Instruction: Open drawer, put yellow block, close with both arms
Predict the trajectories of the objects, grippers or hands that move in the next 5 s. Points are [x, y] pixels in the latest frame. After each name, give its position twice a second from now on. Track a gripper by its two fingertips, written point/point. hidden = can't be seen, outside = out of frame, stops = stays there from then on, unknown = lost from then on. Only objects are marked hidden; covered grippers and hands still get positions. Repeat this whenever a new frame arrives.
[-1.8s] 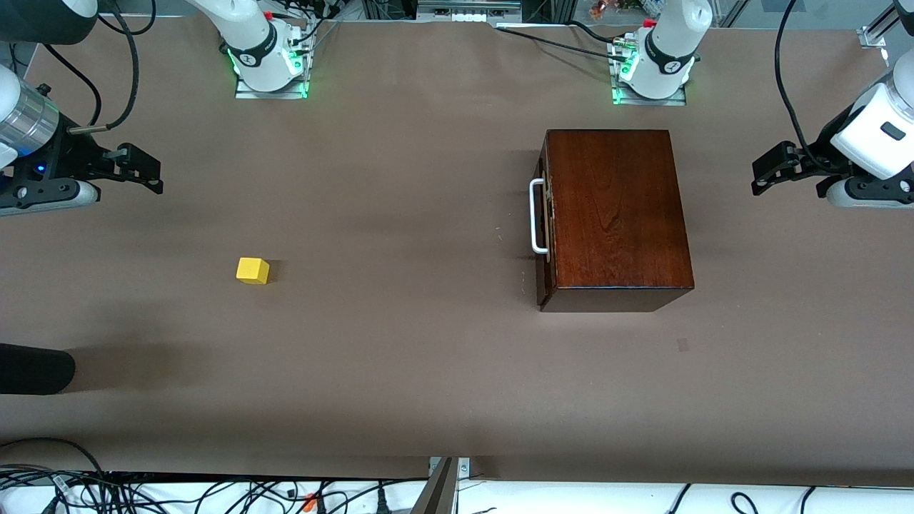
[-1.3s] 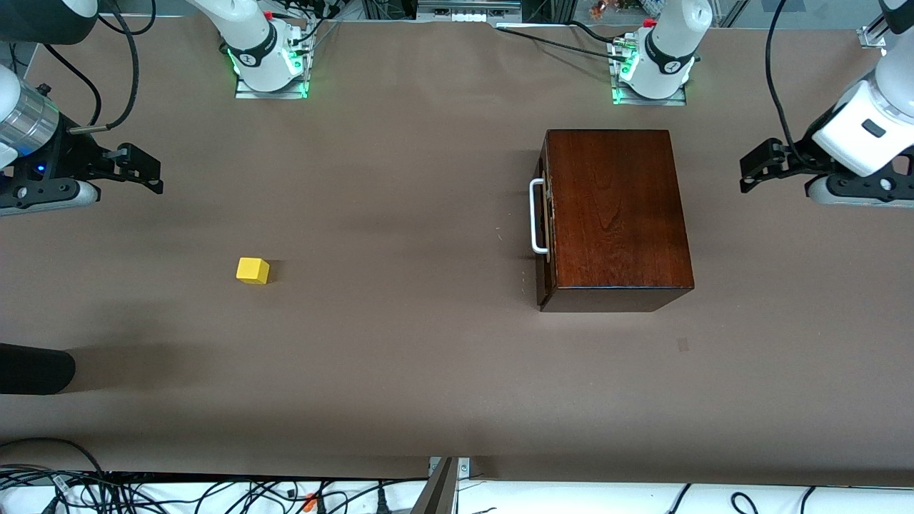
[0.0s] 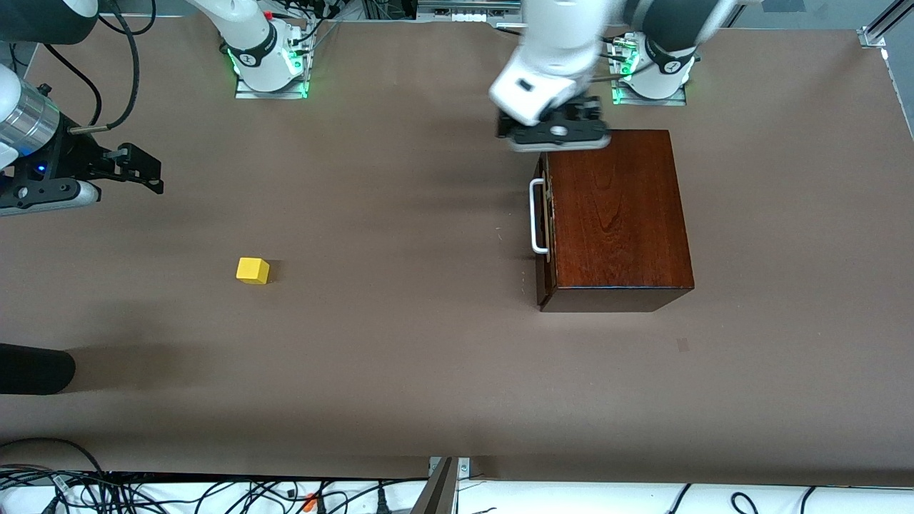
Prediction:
wooden drawer with white handle: [600, 218] [600, 218] [600, 218] [600, 218] [600, 218] [600, 218] [599, 218] [590, 218] [582, 218] [572, 218] [558, 218]
robot's left gripper: [513, 145]/[566, 142] [487, 179]/[536, 176] [482, 199]/[526, 199] [490, 208]/[531, 208] [495, 211]/[535, 209] [497, 218]/[536, 213] [495, 220]/[534, 216] [493, 220]/[532, 216] [473, 218]/[512, 216] [465, 218]/[504, 215] [454, 217]/[493, 215]
robot's right gripper: [101, 196]/[158, 189] [101, 196]/[158, 189] [101, 196]/[158, 189] [102, 201]/[159, 194] [145, 240]/[195, 234] [177, 268]/[223, 263] [214, 275]/[253, 272] [224, 270]/[263, 268] [229, 268]/[266, 266] [235, 268]/[264, 267] [239, 272]/[260, 271]

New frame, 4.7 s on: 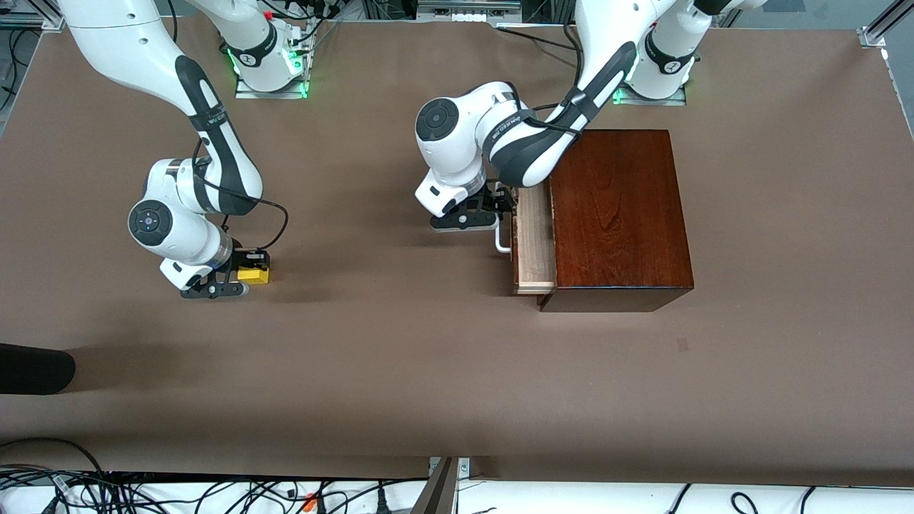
yellow block: [253, 270] [246, 278] [225, 266] [207, 253] [195, 249] [194, 247] [264, 227] hidden [477, 174] [488, 179] [501, 186]
wooden drawer with white handle: [566, 218] [550, 218] [541, 218] [532, 218] stops
robot's left gripper: [460, 218]/[498, 215] [445, 214]/[484, 211] [436, 213]/[476, 209] [424, 212]/[464, 209] [420, 216]/[462, 212] [519, 225]/[570, 221] [607, 250]/[659, 246] [702, 227]/[756, 229] [744, 170]/[801, 173] stops
robot's right gripper: [240, 268]/[262, 267] [232, 276]/[255, 275] [210, 265]/[235, 262] [192, 249]/[219, 245] [175, 244]/[203, 239] [177, 244]/[205, 239] [244, 229]/[271, 219] [355, 202]/[377, 183] [446, 187]/[459, 165] [494, 179]/[501, 158] [499, 191]/[502, 171]

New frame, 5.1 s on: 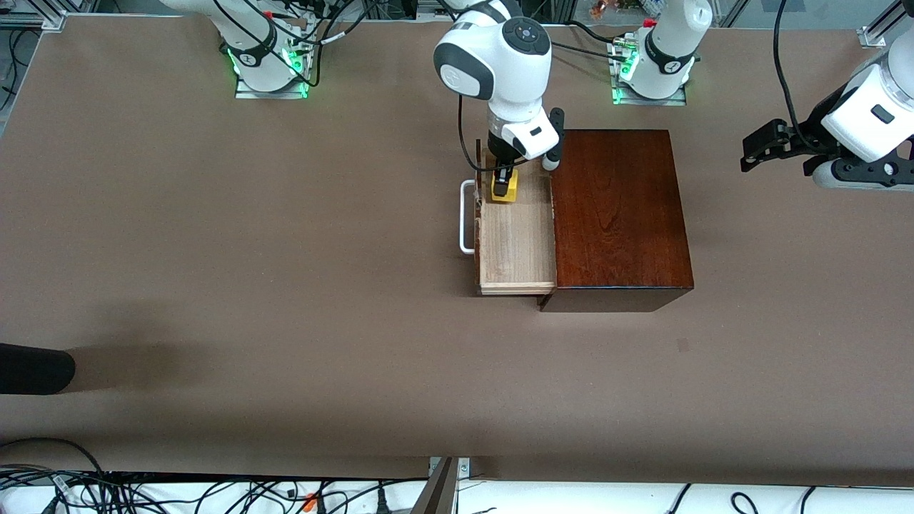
yellow block: [504, 187] [501, 197] [502, 204] [498, 208] stops
robot's left gripper: [744, 165]/[803, 168] [745, 166]/[803, 169] [747, 166]/[805, 169] [747, 166]/[805, 169] [747, 165]/[805, 168] [746, 165]/[805, 168] [746, 165]/[804, 168] [744, 166]/[802, 169] [677, 153]/[736, 167] [543, 111]/[590, 144] [481, 102]/[501, 147]
robot's right gripper: [500, 194]/[503, 175] [498, 205]/[498, 185] [499, 214]/[498, 195] [496, 218]/[494, 199] [494, 220]/[492, 199] [492, 220]/[492, 185] [479, 199]/[486, 158] [359, 224]/[388, 176] [210, 189]/[258, 146] [115, 161]/[169, 138] [106, 158]/[162, 144]

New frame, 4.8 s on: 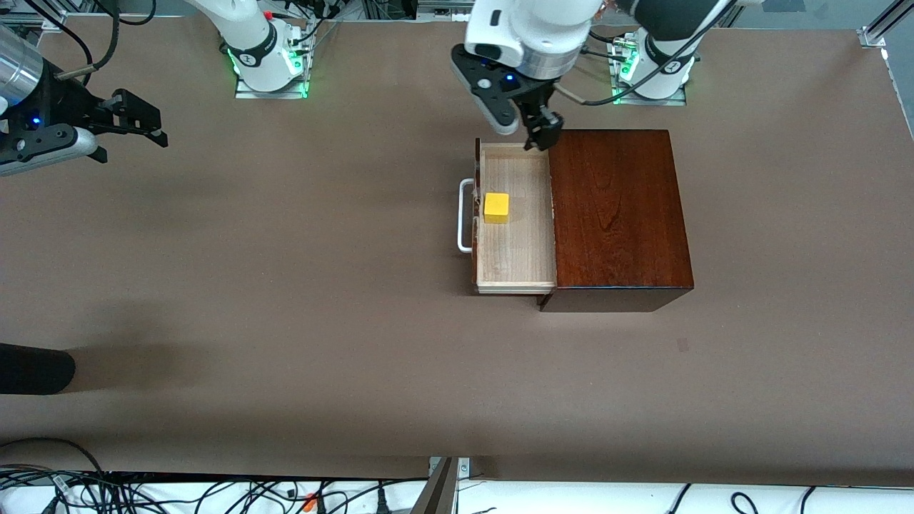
yellow block: [496, 207] [496, 207] [496, 207] [496, 207] [496, 207] [496, 207] [498, 208] [507, 208] [521, 208] [533, 208] hidden
wooden drawer with white handle: [528, 218] [528, 218] [528, 218] [528, 218] [528, 218] [528, 218] [531, 218] [540, 218] [554, 218] [566, 218] [582, 218]
robot's left gripper: [498, 102]/[529, 145] [461, 112]/[467, 158] [455, 158]/[450, 199] [453, 185]/[446, 223] [461, 189]/[453, 227] [470, 183]/[461, 220] [471, 184]/[462, 221] [484, 188]/[476, 225] [500, 193]/[497, 231] [506, 191]/[504, 229] [523, 191]/[521, 229]

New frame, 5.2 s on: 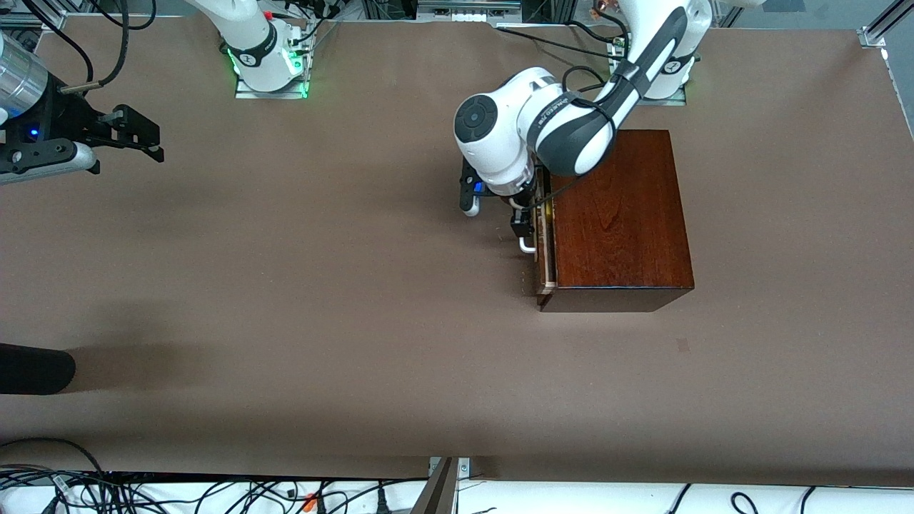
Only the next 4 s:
robot's left gripper: [532, 191]/[530, 230] [544, 192]/[545, 231] [534, 193]/[540, 230] [501, 166]/[528, 197] [533, 140]/[584, 158] [652, 165]/[713, 169] [733, 178]/[794, 181] [755, 181]/[816, 186] [748, 180]/[807, 186]

